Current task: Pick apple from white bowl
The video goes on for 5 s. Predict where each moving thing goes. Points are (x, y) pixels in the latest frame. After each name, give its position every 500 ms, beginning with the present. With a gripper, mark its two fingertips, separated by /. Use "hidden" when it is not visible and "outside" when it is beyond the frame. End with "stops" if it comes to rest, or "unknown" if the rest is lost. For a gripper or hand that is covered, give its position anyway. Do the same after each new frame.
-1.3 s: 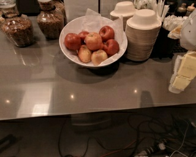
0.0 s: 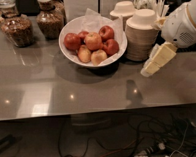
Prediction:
robot gripper: (144, 74)/(153, 27) (124, 59)/(136, 15) (106, 48)/(118, 6) (99, 46)/(109, 4) (96, 48)/(106, 6) (94, 50)/(105, 11) (90, 50)/(99, 19) (89, 52)/(99, 23) (90, 53)/(98, 28) (90, 53)/(97, 31) (89, 51)/(96, 33)

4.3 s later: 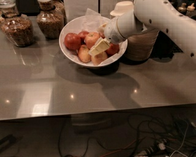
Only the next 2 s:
red-yellow apple: (93, 41) (93, 41) (94, 41) (94, 39) (96, 36)
robot gripper: (90, 54)/(98, 30) (89, 52)/(97, 32) (89, 50)/(96, 33) (90, 48)/(97, 31) (91, 46)/(98, 28)

